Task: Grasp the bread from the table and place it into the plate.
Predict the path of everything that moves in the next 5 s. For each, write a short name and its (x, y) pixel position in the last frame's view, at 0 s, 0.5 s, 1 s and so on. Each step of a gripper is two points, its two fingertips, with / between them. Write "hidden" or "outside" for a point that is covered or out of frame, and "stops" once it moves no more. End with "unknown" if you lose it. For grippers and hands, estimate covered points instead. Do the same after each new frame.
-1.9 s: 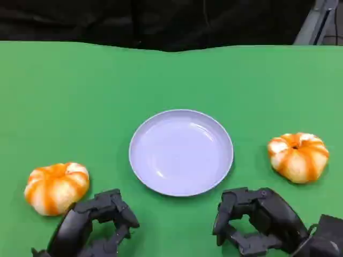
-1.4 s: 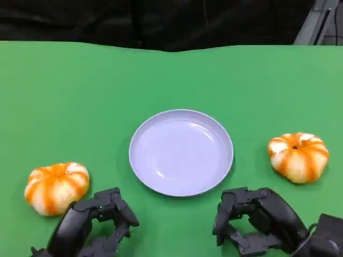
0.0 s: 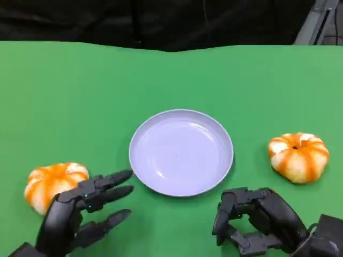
orange and white bread bun: (57, 188) (57, 188) (57, 188) (57, 188) (57, 188) (57, 188) (58, 187) (59, 185) (59, 184) (58, 184) (58, 179)
left gripper: (130, 211)/(132, 172) (110, 203)/(105, 149) (93, 199)/(83, 141) (79, 205)/(70, 148) (77, 220)/(69, 161) (77, 224)/(70, 167) (71, 219)/(67, 166) (66, 214)/(65, 165) (62, 211)/(65, 167) (60, 209)/(67, 171) (60, 208)/(64, 172)

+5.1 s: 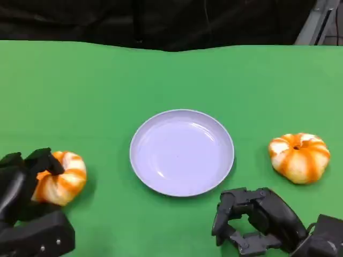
orange and white bread bun: (58, 178) (73, 167) (89, 155) (106, 148) (131, 142) (156, 137) (175, 136) (180, 140) (181, 143) (184, 143) (187, 143)
left gripper: (61, 207)/(63, 172) (74, 196)/(77, 162) (88, 185)/(93, 151) (104, 178)/(110, 144) (128, 172)/(136, 138) (151, 166)/(161, 131) (169, 163)/(182, 130) (171, 163)/(188, 132) (171, 161)/(190, 135) (172, 159)/(193, 136) (173, 159)/(195, 132)
right gripper: (221, 227)/(213, 235) (221, 226)/(213, 234) (220, 225)/(212, 232) (219, 224)/(211, 232) (218, 224)/(210, 231) (217, 223)/(208, 231) (216, 223)/(207, 230) (215, 224)/(205, 232) (214, 224)/(204, 233) stops

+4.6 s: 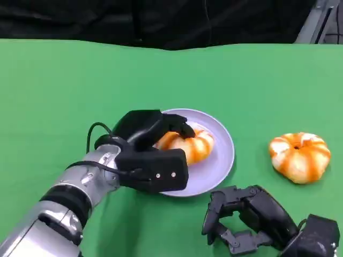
orange and white bread bun: (184, 143) (187, 143) (190, 142) (187, 152) stops
left gripper: (173, 159)/(193, 136) (174, 160)/(195, 130) (175, 160)/(197, 125) (181, 150)/(192, 114) (182, 130)/(185, 93) (156, 118)/(154, 78) (144, 126)/(143, 84) (132, 154)/(130, 111) (123, 170)/(121, 126) (124, 196)/(124, 153) (131, 215)/(133, 175)

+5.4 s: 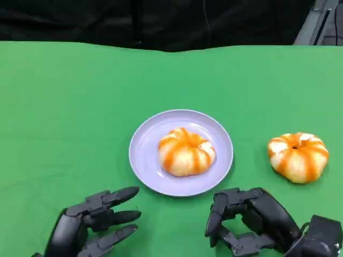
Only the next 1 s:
left gripper: (137, 226)/(139, 188) (126, 221)/(139, 215) (121, 218)/(133, 219)

